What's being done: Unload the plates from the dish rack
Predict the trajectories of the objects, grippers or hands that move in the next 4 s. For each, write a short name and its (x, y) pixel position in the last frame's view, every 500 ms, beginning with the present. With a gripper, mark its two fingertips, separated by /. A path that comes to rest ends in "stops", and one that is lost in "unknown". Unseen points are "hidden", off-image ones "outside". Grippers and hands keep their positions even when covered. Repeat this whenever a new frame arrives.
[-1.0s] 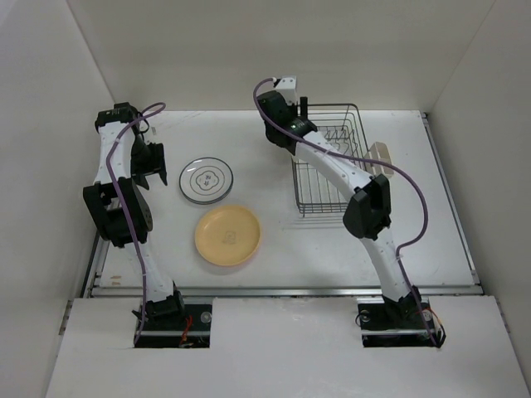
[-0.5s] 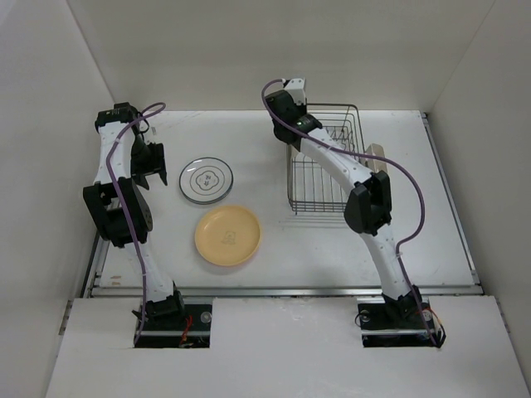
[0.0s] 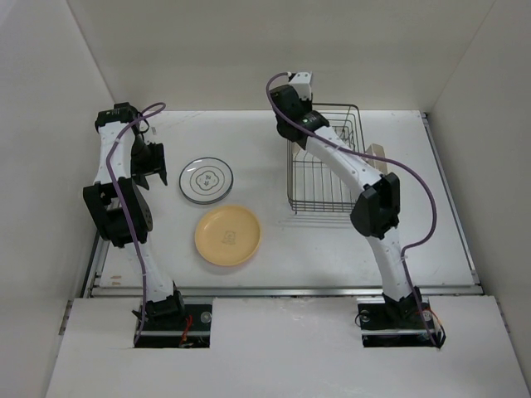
cream plate: (298, 132) (294, 123) (268, 126) (242, 199) (232, 228) (225, 235) stops
robot's left gripper: (150, 188)/(166, 184) (150, 188)/(166, 184) (150, 188)/(166, 184) (146, 187)/(163, 183) (145, 189)/(162, 185) (145, 190)/(162, 186) (139, 190)/(156, 186) (131, 190)/(149, 187) (132, 191)/(149, 187)
robot's right gripper: (306, 115)/(310, 115) (309, 107)/(313, 107) (297, 106)/(302, 106) (240, 197)/(242, 195) (234, 214)/(243, 205) (238, 213)/(251, 199) (320, 120)/(350, 124) (437, 124)/(461, 147) (435, 120)/(457, 145)

